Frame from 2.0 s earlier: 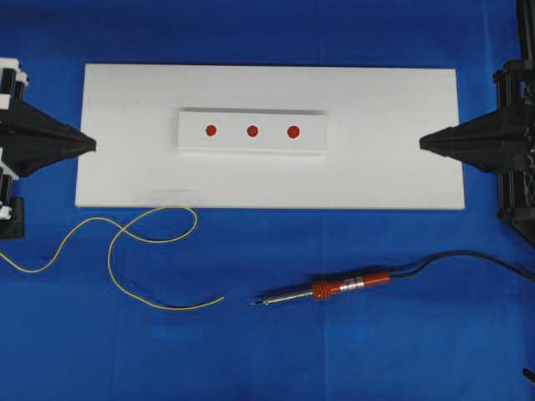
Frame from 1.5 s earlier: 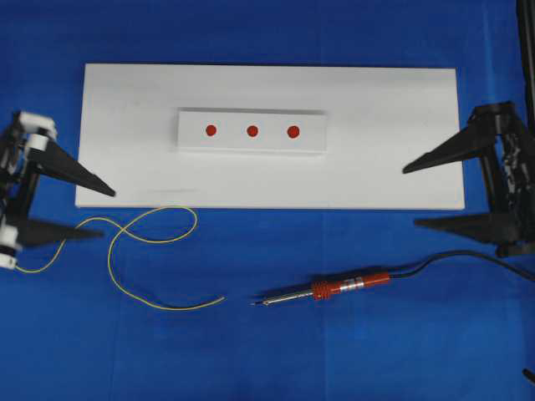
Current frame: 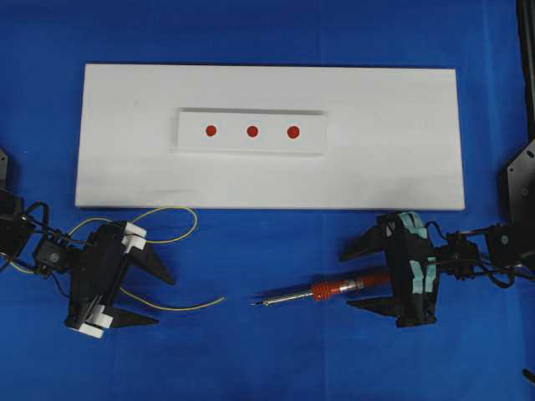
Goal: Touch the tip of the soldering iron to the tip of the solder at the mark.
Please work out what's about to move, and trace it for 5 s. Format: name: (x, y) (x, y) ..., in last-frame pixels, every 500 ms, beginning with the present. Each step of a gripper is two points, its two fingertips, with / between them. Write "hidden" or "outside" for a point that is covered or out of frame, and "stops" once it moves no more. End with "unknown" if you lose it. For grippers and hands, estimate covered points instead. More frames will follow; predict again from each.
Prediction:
red-handled soldering iron: (328, 289) (331, 288) (335, 287) (336, 252) (336, 195) (336, 139) (336, 129) (336, 129) (336, 129) (328, 127) (308, 130)
yellow solder wire: (115, 252) (115, 250) (115, 247) (117, 235) (120, 217) (123, 198) (124, 193) (121, 191) (115, 194) stops
robot's left gripper: (170, 282)/(151, 326) (162, 300)/(160, 305) (157, 300)/(155, 305) (142, 281)/(141, 286) (167, 228)/(167, 233) (190, 152)/(191, 157) (195, 140)/(195, 145) (184, 143)/(184, 148) (170, 153)/(171, 158) (167, 156)/(168, 161) (166, 156)/(167, 161)
robot's right gripper: (352, 304)/(348, 259) (349, 284)/(348, 277) (353, 289)/(352, 282) (366, 277)/(364, 270) (361, 235)/(360, 227) (355, 144)/(357, 137) (356, 139)/(357, 133) (356, 140)/(357, 133) (356, 139)/(357, 133) (346, 138)/(348, 131) (314, 131)/(315, 124)

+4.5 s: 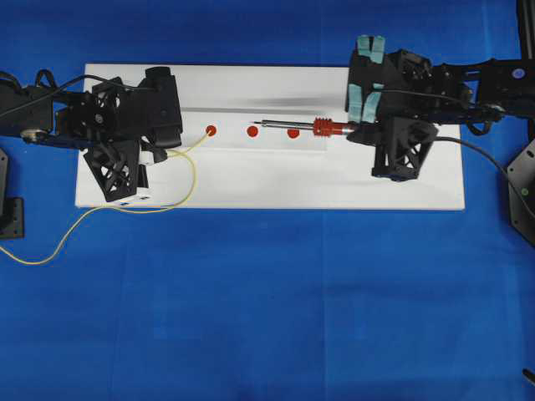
red-handled soldering iron: (329, 127) (309, 130) (289, 132) (284, 132) (283, 132) (283, 132) (283, 132) (289, 128) (313, 126) (322, 126) (327, 126)
yellow solder wire: (115, 194) (115, 194) (115, 194) (115, 194) (115, 194) (115, 194) (112, 192) (107, 190) (105, 189) (110, 189) (118, 190)
robot's left gripper: (167, 156)/(168, 161) (166, 157)/(167, 161) (166, 157)/(167, 161) (166, 157)/(167, 162) (166, 157)/(167, 161) (166, 157)/(166, 161) (162, 153)/(162, 158) (137, 147)/(138, 152) (138, 148)/(139, 153) (154, 147)/(154, 152) (202, 149)/(202, 154)
robot's right gripper: (348, 137)/(349, 130) (315, 131)/(317, 124) (303, 139)/(304, 133) (302, 139)/(303, 132) (302, 139)/(303, 132) (302, 139)/(304, 132) (302, 138)/(304, 132) (302, 138)/(303, 131) (337, 135)/(338, 128) (347, 135)/(349, 128) (347, 135)/(349, 128)

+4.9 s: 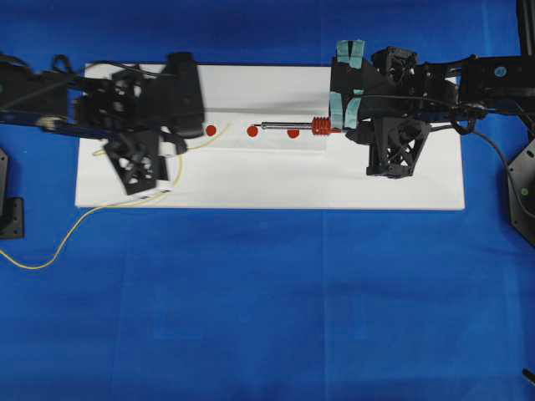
robot's left gripper: (192, 149)/(193, 154) (215, 152)/(216, 157) (214, 152)/(215, 157) (214, 152)/(214, 157) (214, 156)/(214, 161) (214, 156)/(214, 161) (214, 156)/(214, 161) (214, 156)/(214, 161) (214, 156)/(214, 161) (210, 156)/(211, 161) (175, 144)/(176, 149)

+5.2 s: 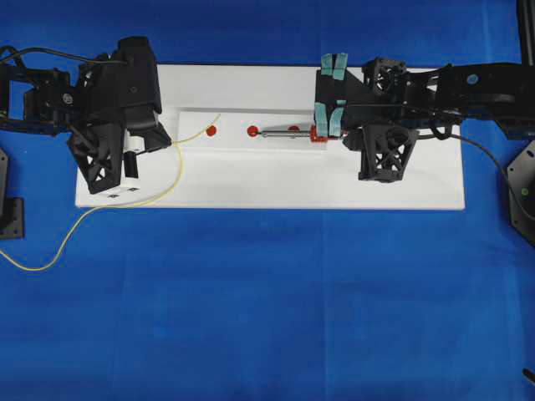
red-handled soldering iron: (324, 134) (361, 129) (377, 129) (376, 129) (376, 129) (375, 130) (371, 134) stops
yellow solder wire: (113, 187) (113, 187) (113, 187) (125, 190) (134, 192) stops
robot's left gripper: (173, 142)/(173, 147) (173, 142)/(173, 147) (173, 142)/(174, 147) (217, 147)/(218, 152) (252, 156)/(253, 160) (257, 156)/(257, 161) stops
robot's right gripper: (345, 142)/(346, 136) (383, 138)/(384, 131) (397, 139)/(399, 132) (397, 139)/(399, 132) (397, 139)/(399, 132) (396, 139)/(398, 132) (392, 145)/(394, 139) (389, 144)/(390, 137) stops

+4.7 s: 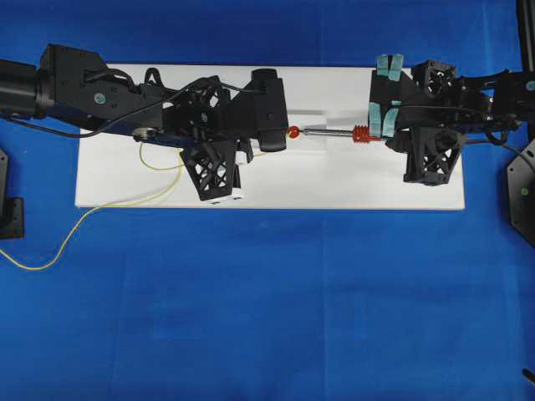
red-handled soldering iron: (367, 134) (367, 134) (367, 134) (367, 134) (367, 132) (377, 122) (393, 123) (369, 206) (345, 270) (338, 282) (339, 282)
yellow solder wire: (139, 192) (138, 192) (138, 192) (134, 190) (121, 186) (118, 185) (116, 190) (118, 223) (121, 243) (121, 247) (120, 248)
robot's left gripper: (257, 156)/(257, 160) (257, 155)/(257, 160) (256, 156)/(257, 161) (246, 150)/(247, 155) (202, 137)/(202, 143) (190, 138)/(191, 143) (185, 144)/(185, 149) (175, 255)/(173, 261) (187, 297)/(186, 302) (193, 281)/(185, 319) (173, 257)/(163, 305)
robot's right gripper: (388, 143)/(389, 137) (388, 143)/(390, 137) (388, 144)/(389, 137) (388, 143)/(389, 137) (387, 143)/(388, 136) (400, 132)/(402, 125) (412, 129)/(414, 122) (391, 226)/(390, 218) (363, 283)/(362, 276) (360, 287)/(359, 278) (370, 289)/(363, 236)

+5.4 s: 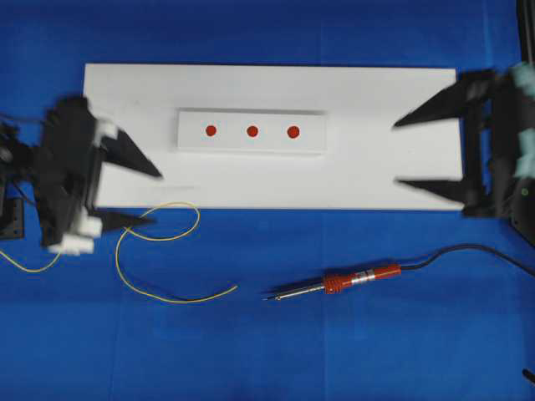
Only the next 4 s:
robot's left gripper: (162, 177)/(154, 228) (124, 120)/(123, 171) (106, 125)/(104, 174) stops
robot's right gripper: (397, 188)/(399, 127) (421, 157)/(428, 98) (417, 171)/(421, 114) stops

